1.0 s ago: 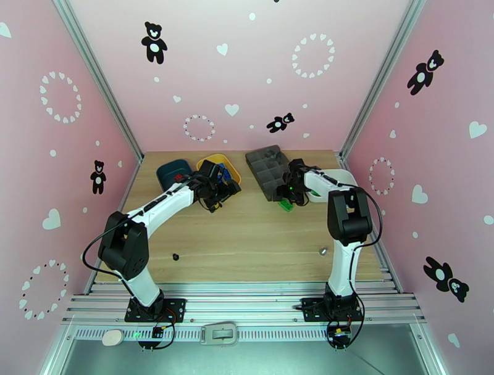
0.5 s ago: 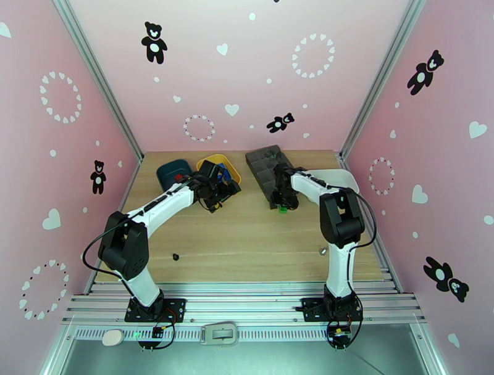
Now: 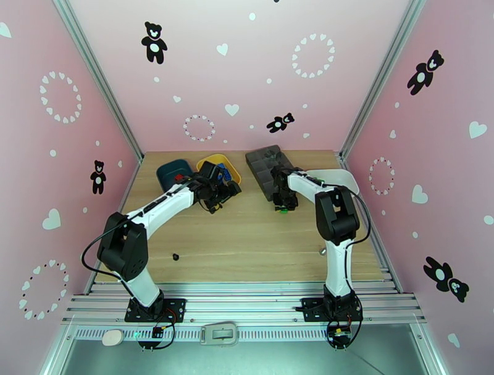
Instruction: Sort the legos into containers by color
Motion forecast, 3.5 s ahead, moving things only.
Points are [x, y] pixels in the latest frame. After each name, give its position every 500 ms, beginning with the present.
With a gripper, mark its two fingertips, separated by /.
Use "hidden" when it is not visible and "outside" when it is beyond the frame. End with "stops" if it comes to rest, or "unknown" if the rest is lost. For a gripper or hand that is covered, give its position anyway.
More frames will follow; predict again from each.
green lego brick: [284, 208] [305, 200] [317, 183] hidden hidden hidden [318, 184] [318, 184]
left gripper: [238, 191]/[234, 185] [278, 190]/[274, 184] [299, 185]/[294, 179] [268, 183]/[264, 176] [175, 156]/[186, 154] [139, 163]/[149, 159] [135, 190]/[145, 186] [146, 192]/[155, 190]
right gripper: [280, 208]/[289, 208] [303, 198]/[310, 201] [316, 181]/[323, 185] [310, 182]/[318, 186] [300, 157]/[311, 156] [314, 148]/[325, 148] [318, 173]/[329, 173] [314, 188]/[323, 188]

